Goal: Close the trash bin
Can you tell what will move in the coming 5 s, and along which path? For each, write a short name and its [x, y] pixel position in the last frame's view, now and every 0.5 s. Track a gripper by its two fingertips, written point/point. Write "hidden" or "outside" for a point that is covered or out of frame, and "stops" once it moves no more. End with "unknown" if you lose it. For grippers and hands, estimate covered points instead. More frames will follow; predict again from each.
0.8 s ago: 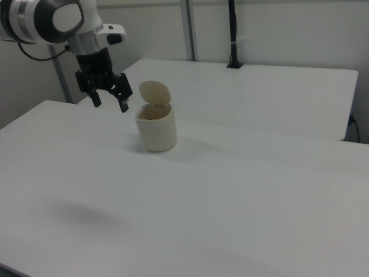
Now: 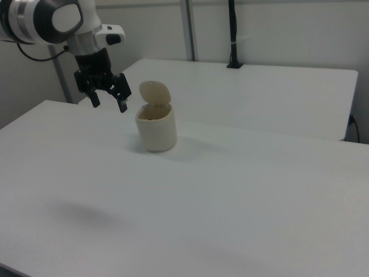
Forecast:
small cream trash bin with hinged lid: [156, 118] [156, 118] [156, 118] [156, 118] [156, 118] [156, 118] [156, 119] [156, 120] [156, 126] stops
gripper: [125, 110]/[100, 106] [127, 111]/[100, 109] [138, 100]/[128, 100] [140, 78]/[140, 78] [145, 66]/[145, 66] [148, 75]/[148, 75] [151, 79]/[151, 78] [152, 85]/[152, 84] [156, 98]/[156, 98] [157, 110]/[157, 110] [155, 116]/[155, 116]

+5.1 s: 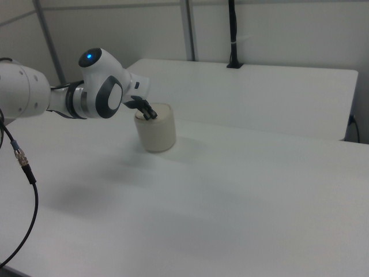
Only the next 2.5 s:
gripper: [155, 116]/[155, 116] [154, 117]/[154, 116] [152, 116]/[152, 116] [152, 115]/[152, 115] [151, 108]/[151, 108] [135, 99]/[131, 94]

